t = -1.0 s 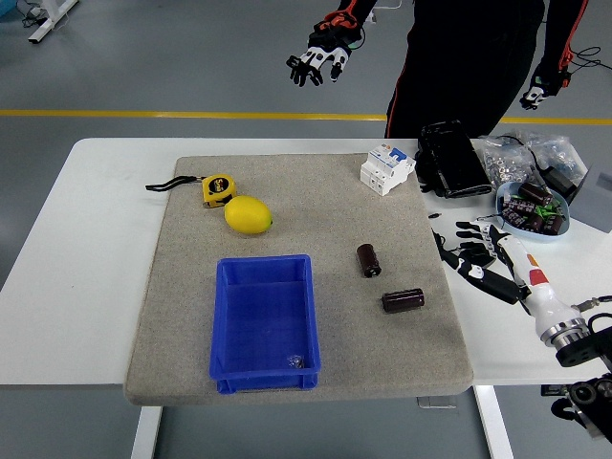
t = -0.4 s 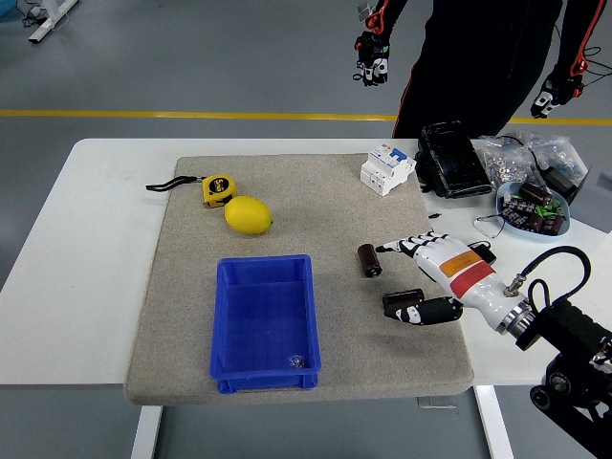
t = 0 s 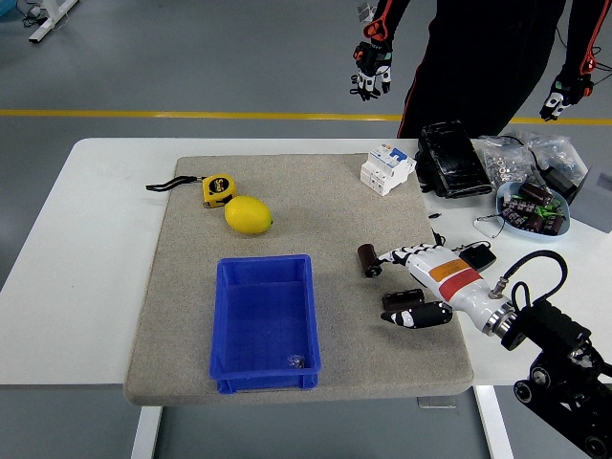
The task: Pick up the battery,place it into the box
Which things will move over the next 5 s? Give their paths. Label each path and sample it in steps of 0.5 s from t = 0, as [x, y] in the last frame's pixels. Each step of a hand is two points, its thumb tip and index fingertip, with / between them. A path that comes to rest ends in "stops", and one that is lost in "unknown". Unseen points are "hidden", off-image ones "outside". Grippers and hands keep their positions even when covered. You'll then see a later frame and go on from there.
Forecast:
large dark cylindrical battery: [403, 300] [403, 300] [403, 300] [405, 300] [388, 288] [298, 282] [275, 290] [253, 321] [250, 316] [253, 320] [253, 321]
white and black robot hand: [381, 316]/[374, 262] [392, 316]/[389, 283] [399, 313]/[398, 289] [401, 312]/[402, 291] [382, 300]/[384, 278] [296, 297]/[294, 271] [274, 302]/[268, 275] [280, 303]/[265, 256] [329, 262]/[319, 217] [370, 281]/[358, 241] [377, 279]/[367, 243]
gloved human hand on the left: [385, 92]/[375, 98] [387, 91]/[377, 96] [392, 87]/[382, 93] [391, 87]/[381, 92] [394, 92]/[384, 97] [394, 92]/[384, 97] [394, 93]/[384, 97] [393, 92]/[383, 97] [391, 90]/[382, 95] [379, 80]/[370, 85] [326, 52]/[319, 58]
gloved human hand on the right: [542, 115]/[547, 120] [537, 116]/[542, 120] [532, 119]/[536, 123] [533, 121]/[537, 127] [533, 120]/[536, 124] [530, 120]/[534, 126] [529, 120]/[534, 125] [529, 119]/[534, 125] [529, 118]/[534, 124] [522, 114]/[527, 120] [485, 99]/[492, 108]

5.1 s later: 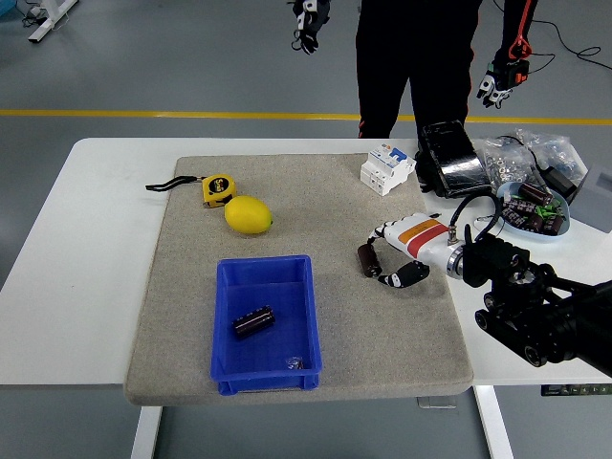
small dark cylindrical battery: [368, 260] [364, 263] [361, 253] [327, 243] [260, 302] [279, 356] stops
white and black robot hand: [379, 278]/[369, 243] [370, 279]/[362, 246] [367, 269]/[359, 236] [335, 260]/[324, 225] [276, 315]/[249, 276] [278, 303]/[243, 229] [302, 231]/[290, 154] [398, 165]/[382, 117] [492, 123]/[457, 106] [500, 136]/[461, 120] [497, 141]/[457, 125]
gloved human hand on the left: [316, 46]/[309, 53] outside outside outside outside outside outside outside [299, 239]/[276, 269] [292, 320]/[277, 345] [292, 323]/[282, 347]
gloved human hand on the right: [478, 96]/[485, 105] [471, 84]/[479, 92] [469, 74]/[478, 81] [464, 75]/[472, 83] [464, 75]/[472, 82] [464, 74]/[472, 81] [480, 88]/[486, 95] [470, 94]/[476, 99] [439, 81]/[443, 87] [419, 70]/[420, 76] [417, 73]/[419, 78]

